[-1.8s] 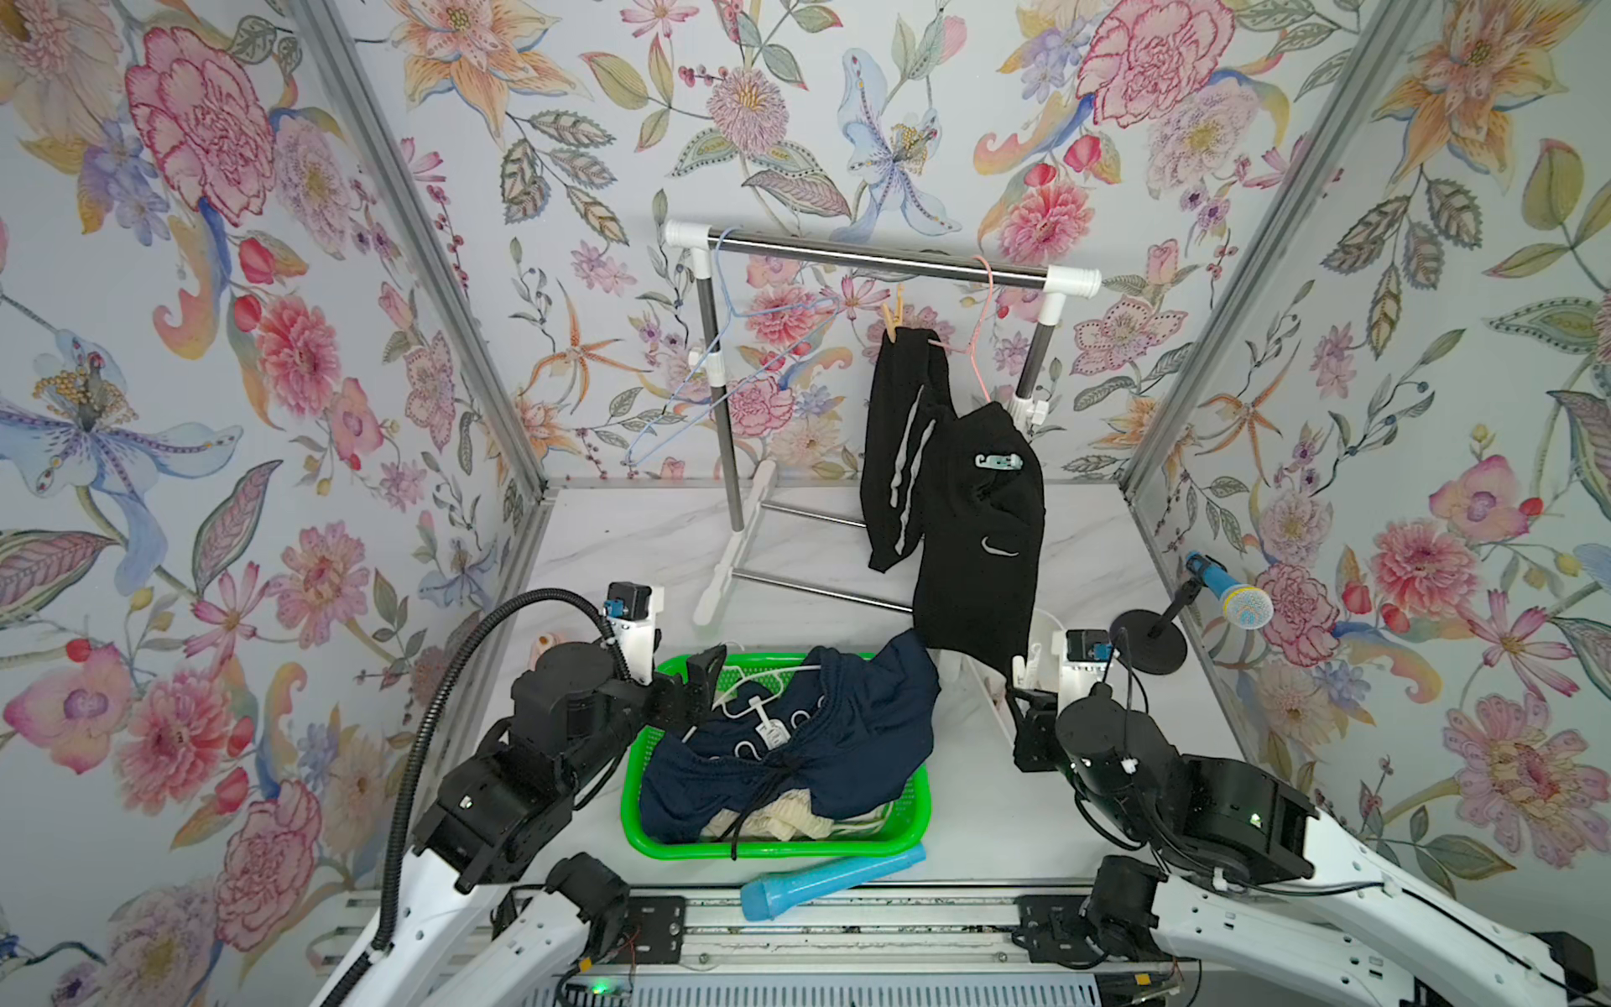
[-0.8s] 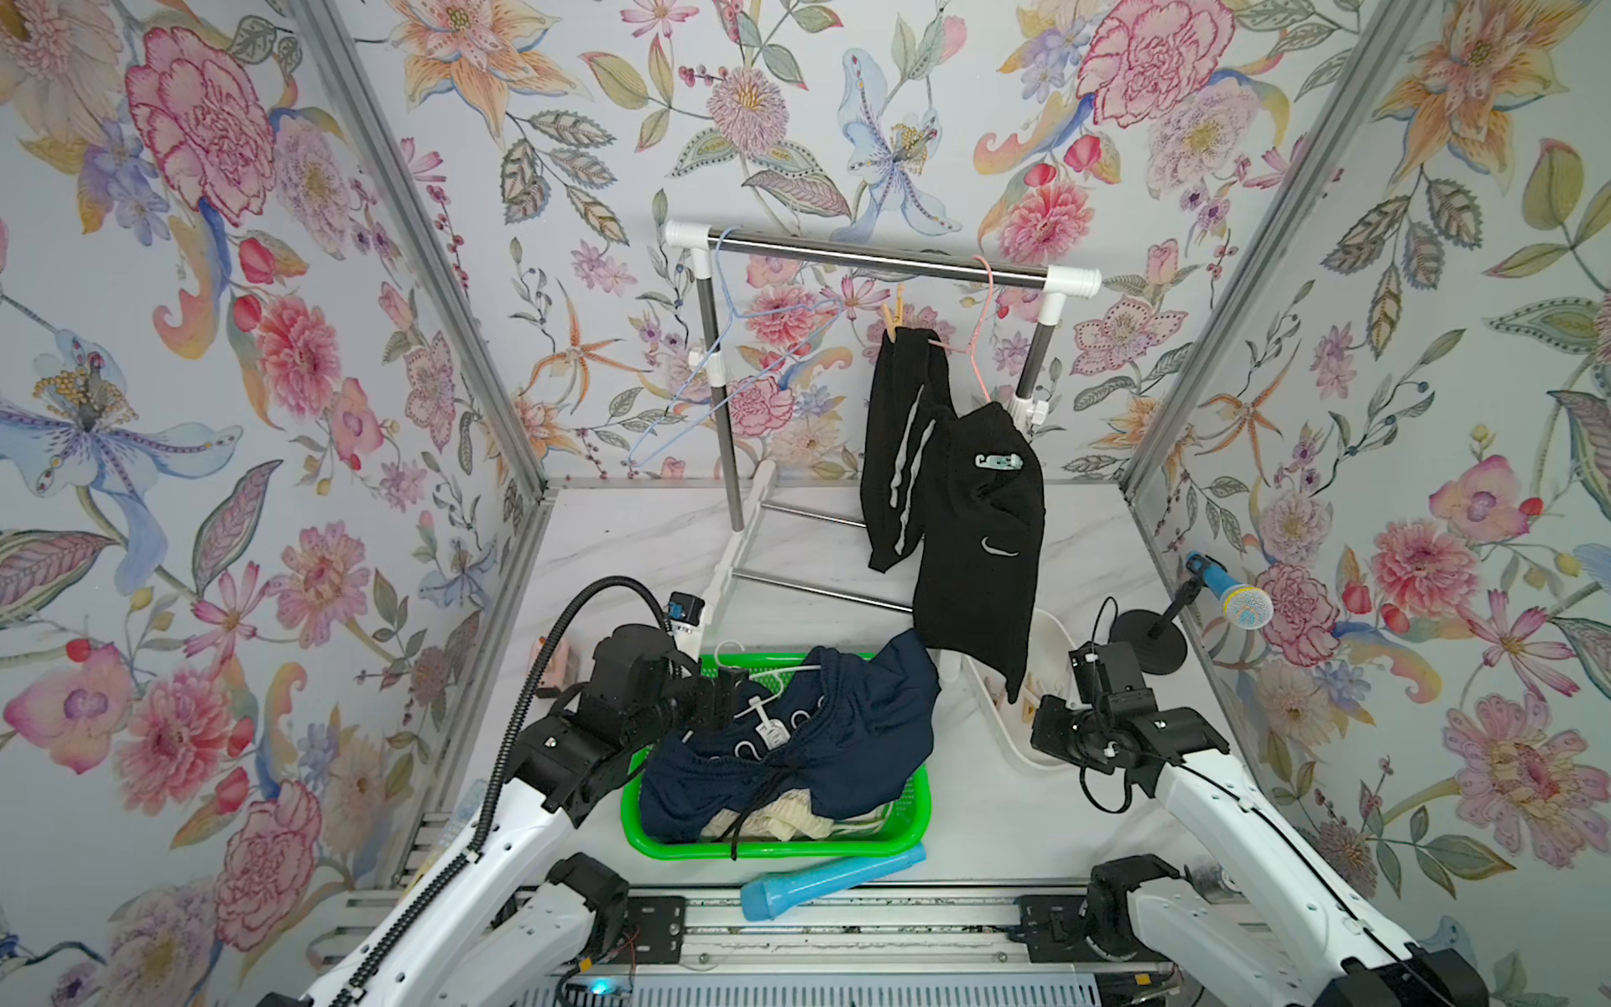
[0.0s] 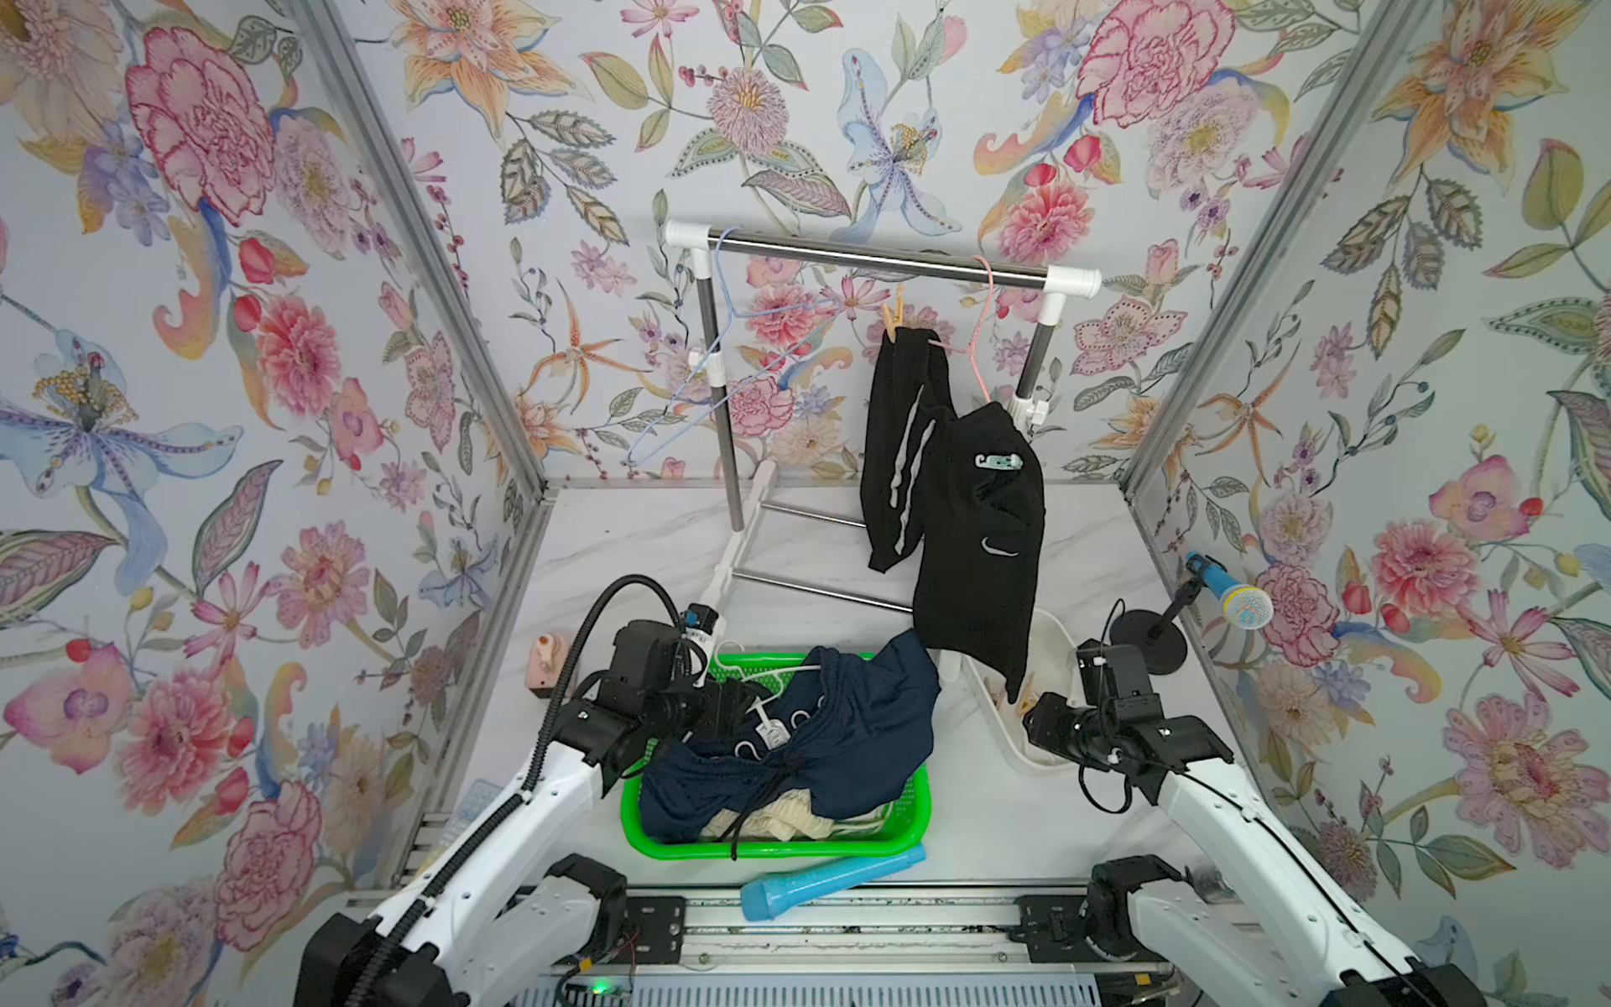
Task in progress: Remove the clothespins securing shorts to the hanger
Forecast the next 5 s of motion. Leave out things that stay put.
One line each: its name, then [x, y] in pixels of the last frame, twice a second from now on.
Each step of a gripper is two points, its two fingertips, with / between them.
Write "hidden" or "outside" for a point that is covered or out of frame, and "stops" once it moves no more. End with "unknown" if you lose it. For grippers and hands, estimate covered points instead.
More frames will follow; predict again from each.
navy shorts: [796, 743] [797, 743] [799, 738] [800, 727] [788, 721] [774, 720] stops
white wavy hanger: [763, 707] [766, 709] [761, 703] [744, 684] [725, 665] stops
robot's left gripper: [717, 683]/[754, 693] [746, 691]/[767, 699] [753, 682]/[757, 684] [739, 644]/[742, 647] [715, 639]/[719, 643] [702, 627]/[706, 631] [703, 630]/[707, 634] [703, 642]/[707, 646] stops
robot's right gripper: [1024, 719]/[1048, 729] [1024, 716]/[1048, 726] [1021, 700]/[1046, 710] [980, 677]/[1011, 672] [849, 636]/[881, 620] [777, 613]/[814, 593] [763, 611]/[801, 592] [795, 591]/[802, 588] [795, 608]/[814, 599] [777, 632]/[825, 611] [811, 622]/[815, 620]

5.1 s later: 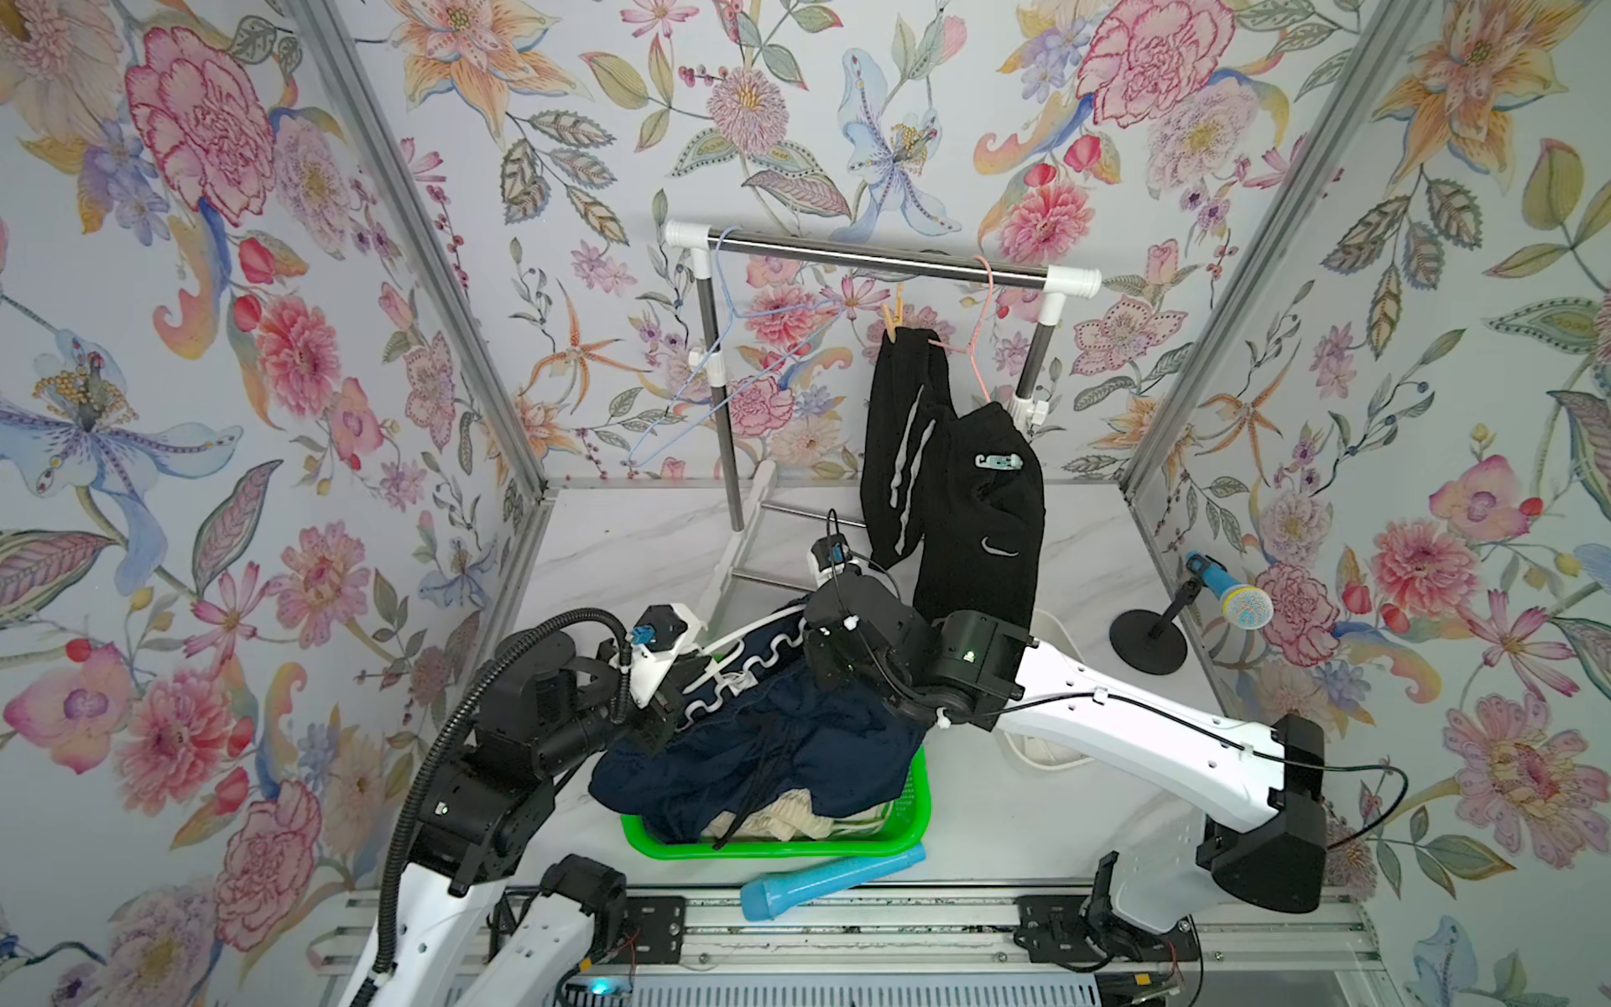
white wavy hanger: [717, 662] [729, 662] [711, 615] [663, 567] [614, 552] [614, 547] [625, 550] [636, 554] [686, 602] [733, 652] [760, 662]
robot's left gripper: [706, 654]/[709, 659] [703, 670]/[707, 675] [677, 624]/[682, 628] [624, 563]/[629, 565] [574, 569]/[580, 569] [581, 558]/[588, 558] [573, 557]/[579, 558] [593, 555]/[599, 556] [654, 584]/[659, 586] [713, 625]/[717, 629] [777, 630]/[781, 636]
robot's right gripper: [819, 624]/[821, 623] [876, 612]/[878, 611] [856, 634]/[858, 633] [796, 637]/[798, 635] [737, 580]/[739, 578] [782, 534]/[785, 532] [702, 655]/[704, 653] [732, 725]/[733, 724] [747, 738]/[775, 718] [821, 678]/[847, 647] [863, 656]/[886, 609]

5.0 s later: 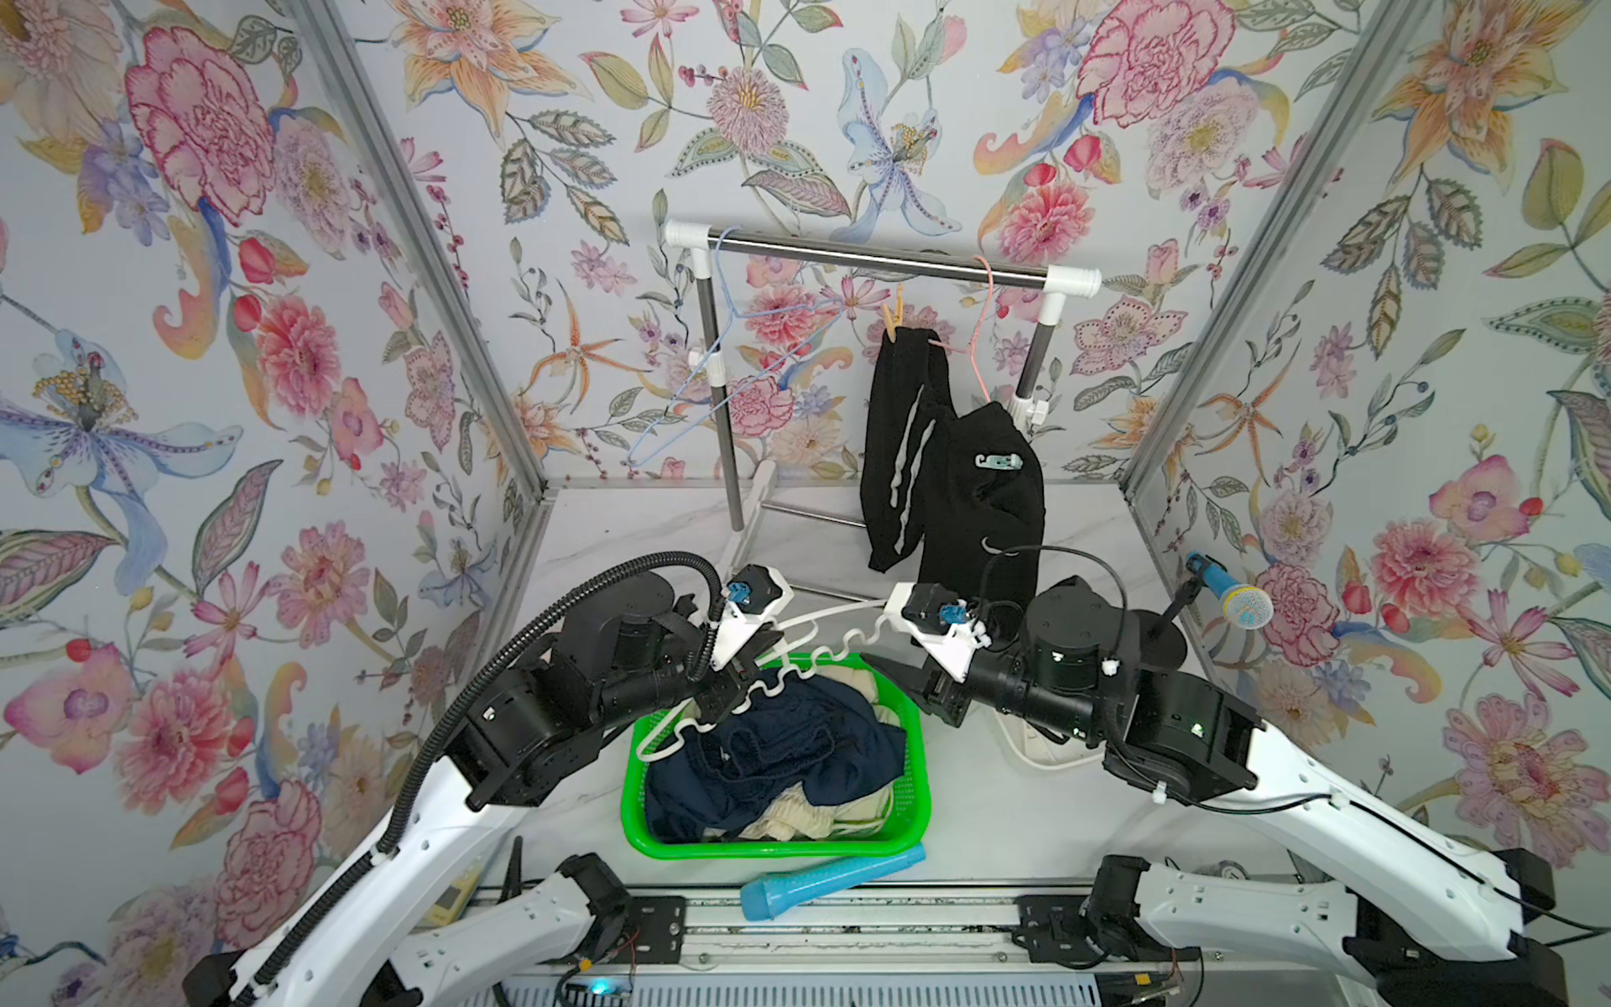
white wavy hanger: [760, 662] [768, 683] [776, 704] [780, 704] [780, 648] [780, 592] [776, 520] [764, 421] [755, 339] [753, 322] [755, 318]
robot's left gripper: [777, 630]/[781, 636] [794, 656]/[797, 662] [779, 646]/[803, 701] [747, 691]/[758, 715] [733, 671]/[735, 674] [706, 607]/[708, 610] [677, 548]/[679, 549] [674, 457]/[676, 458] [680, 365]/[682, 367] [701, 316]/[702, 318] [699, 310]/[700, 312]
robot's right gripper: [863, 656]/[886, 609] [848, 651]/[861, 618] [856, 646]/[857, 643] [867, 638]/[868, 635] [857, 650]/[873, 602] [848, 596]/[905, 520] [802, 565]/[861, 504] [891, 558]/[955, 521] [927, 597]/[987, 566] [929, 612]/[989, 583] [931, 620]/[991, 591]

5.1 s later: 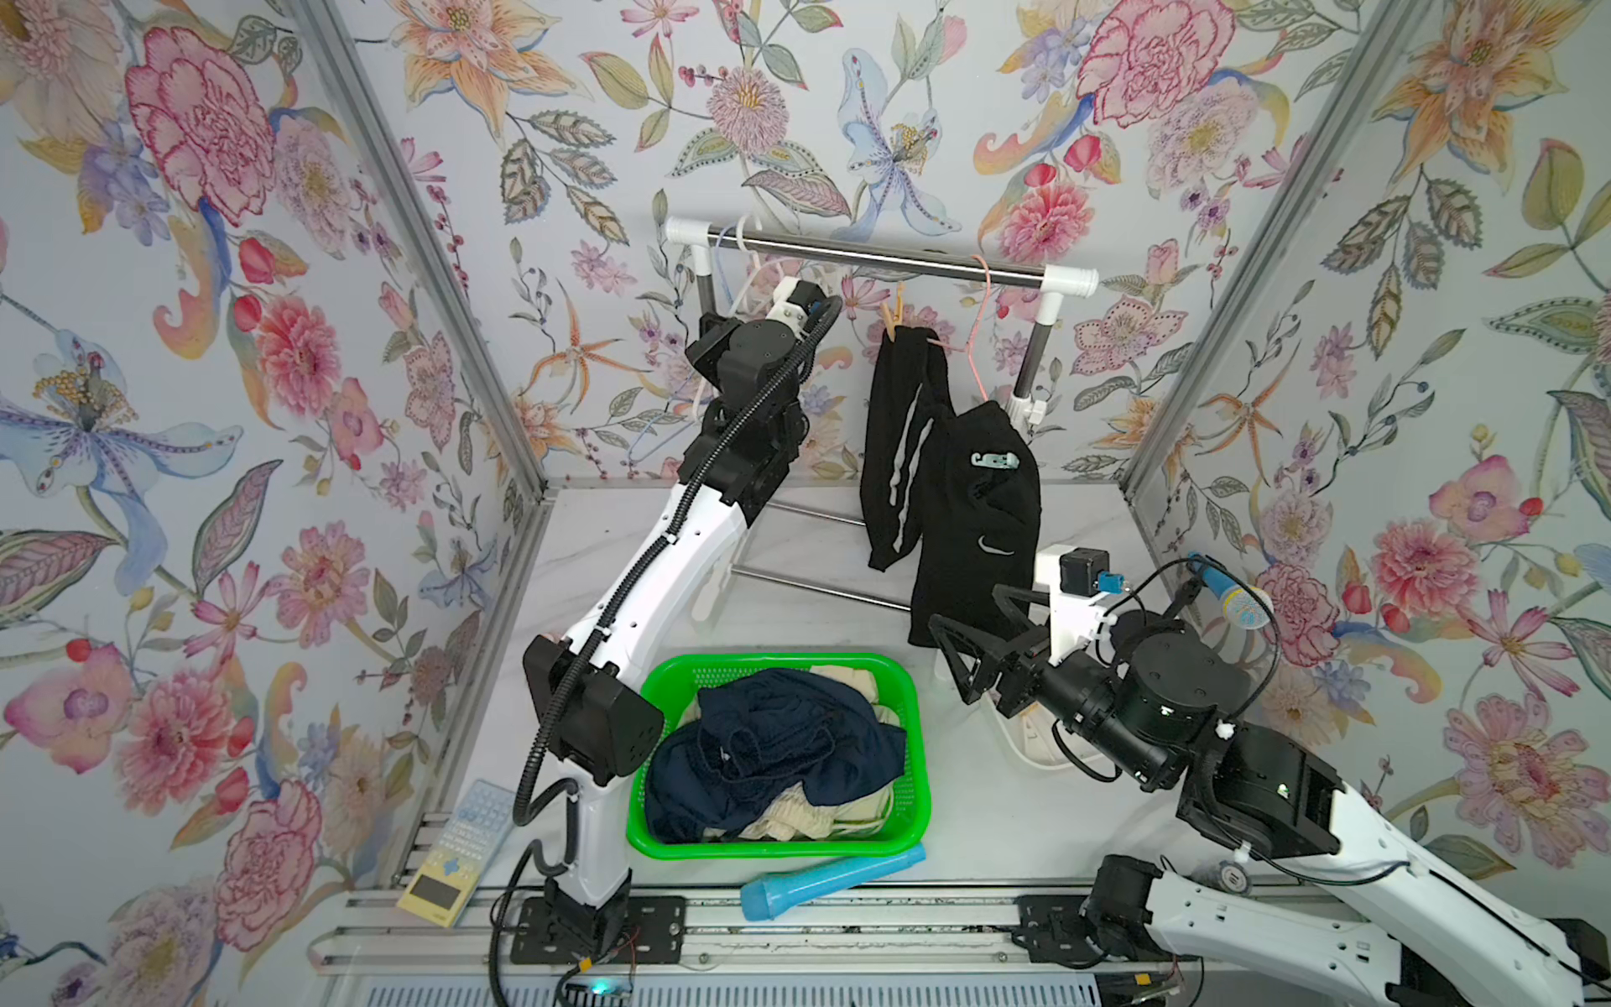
black shorts: [959, 506] [959, 506] [959, 506] [958, 506] [954, 506] [940, 499] [926, 488] [922, 484] stops
pink hanger: [969, 383] [969, 383] [969, 383] [969, 383] [967, 383] [960, 382] [953, 380] [947, 379] stops
orange clothespin: [891, 317] [891, 317] [891, 317] [891, 317] [893, 316] [916, 313] [946, 310] hidden [1012, 307] hidden [1017, 297]
mint green clothespin: [994, 461] [994, 461] [994, 461] [994, 461] [988, 462] [963, 463] [938, 463] [920, 459] [894, 453] hidden hidden
robot's left gripper: [702, 317]/[703, 318] [706, 329]/[719, 343] [668, 325]/[740, 371] [660, 407]/[746, 441] [794, 372]/[857, 400] [895, 312]/[954, 334] [930, 347]/[979, 367] [932, 365]/[959, 375] [920, 362]/[941, 370] [923, 371]/[945, 380] [933, 376]/[937, 378]
robot's right gripper: [932, 619]/[992, 591] [928, 619]/[990, 592] [944, 606]/[1010, 582] [1043, 460]/[1096, 457] [1069, 471]/[1096, 474] [984, 498]/[1006, 496] [959, 506]/[981, 503] [965, 518]/[989, 514] [977, 523]/[1002, 519] [979, 532]/[1004, 528] [986, 534]/[1012, 530]

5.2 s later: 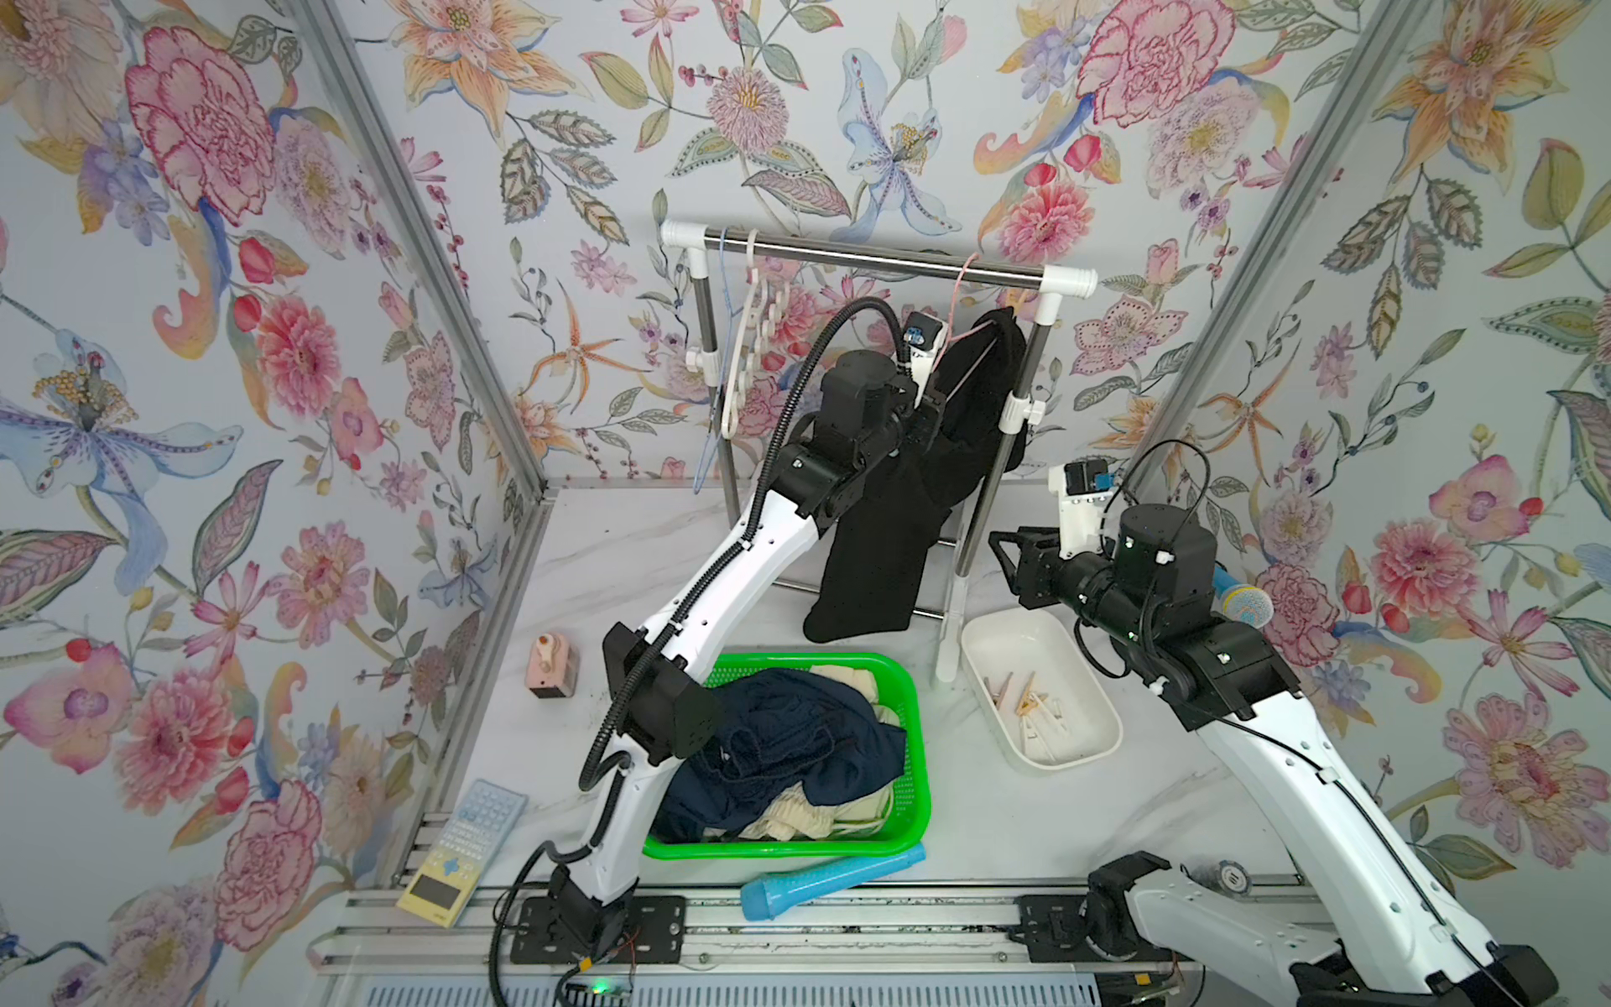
black shorts: [909, 476] [891, 423] [856, 468] [802, 520] [746, 533] [733, 569] [753, 634] [763, 685] [754, 686] [761, 705] [751, 689]
pink hanger: [931, 375] [901, 337] [878, 380] [815, 427] [723, 443] [692, 483] [755, 559] [785, 607] [773, 598] [774, 640] [743, 627]
orange clothespin: [1017, 297] [974, 242] [951, 300] [911, 340] [866, 299] [883, 332] [929, 463] [941, 546] [935, 540] [958, 606] [927, 565]
robot's left gripper: [927, 370]/[931, 373] [895, 332]/[900, 334] [868, 378]/[873, 380] [796, 434]/[802, 437] [672, 469]/[679, 473] [639, 499]/[646, 505] [697, 568]/[702, 575] [739, 606]/[743, 611] [735, 595]/[737, 601] [730, 636]/[732, 642] [686, 612]/[689, 618]
robot's right gripper: [991, 536]/[1017, 532] [998, 542]/[1025, 539] [1008, 547]/[1036, 543] [1004, 561]/[1040, 557] [988, 571]/[1047, 561] [988, 572]/[1046, 559] [993, 575]/[1048, 558] [991, 583]/[1026, 556] [987, 592]/[1006, 553] [950, 602]/[949, 551] [996, 527]/[1032, 504]

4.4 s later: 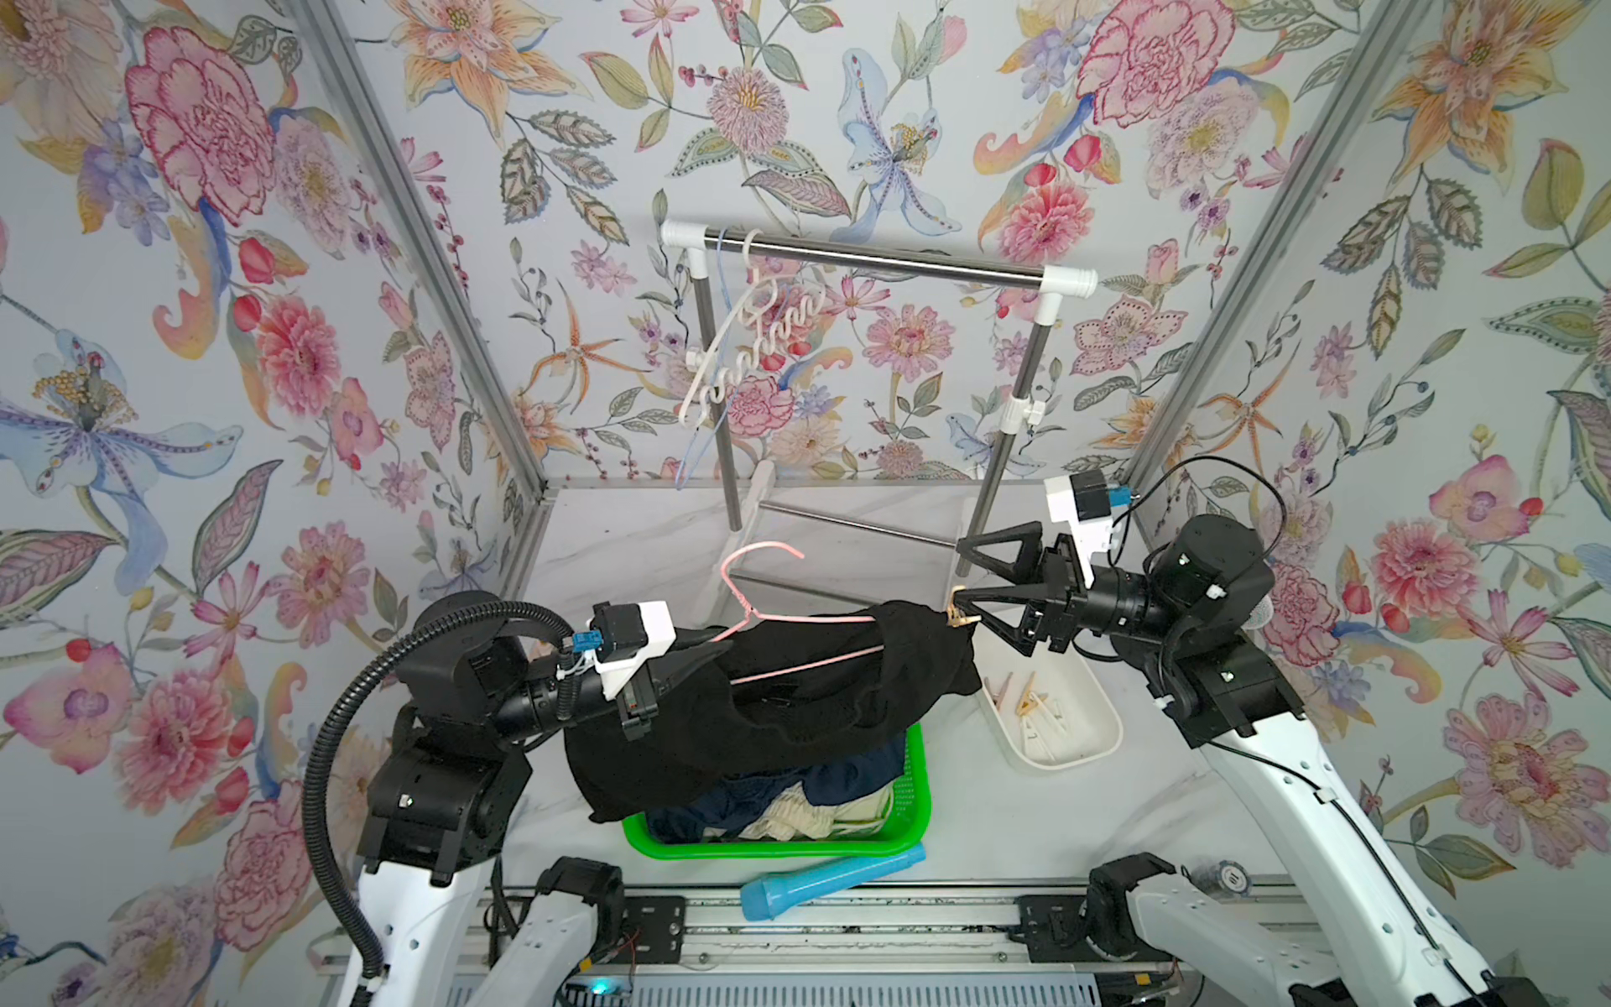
black shorts: [763, 707] [752, 691] [741, 674] [738, 671] [738, 691] [741, 721] [743, 723] [746, 724] stops
pink hanger: [778, 642] [747, 629] [716, 616] [719, 611] [731, 627] [747, 650] [760, 650] [764, 651] stops
orange clothespin: [962, 612] [931, 570] [900, 529] [916, 522] [921, 554] [915, 602] [924, 609] [929, 612] [933, 615] [937, 618] [946, 637]
robot's left gripper: [730, 635]/[732, 641] [693, 614]/[697, 621] [658, 623]/[663, 629] [644, 605]/[649, 612] [676, 637]/[680, 644] [703, 647]/[706, 653] [715, 647]/[718, 654] [721, 653]/[723, 660] stops
robot's right gripper: [956, 596]/[958, 547] [976, 547]/[1008, 512] [948, 606]/[972, 599] [864, 667]/[885, 651] [870, 675]/[891, 660] [953, 661]/[980, 653] [953, 658]/[970, 612] [935, 641]/[933, 583] [904, 625]/[899, 595] stops

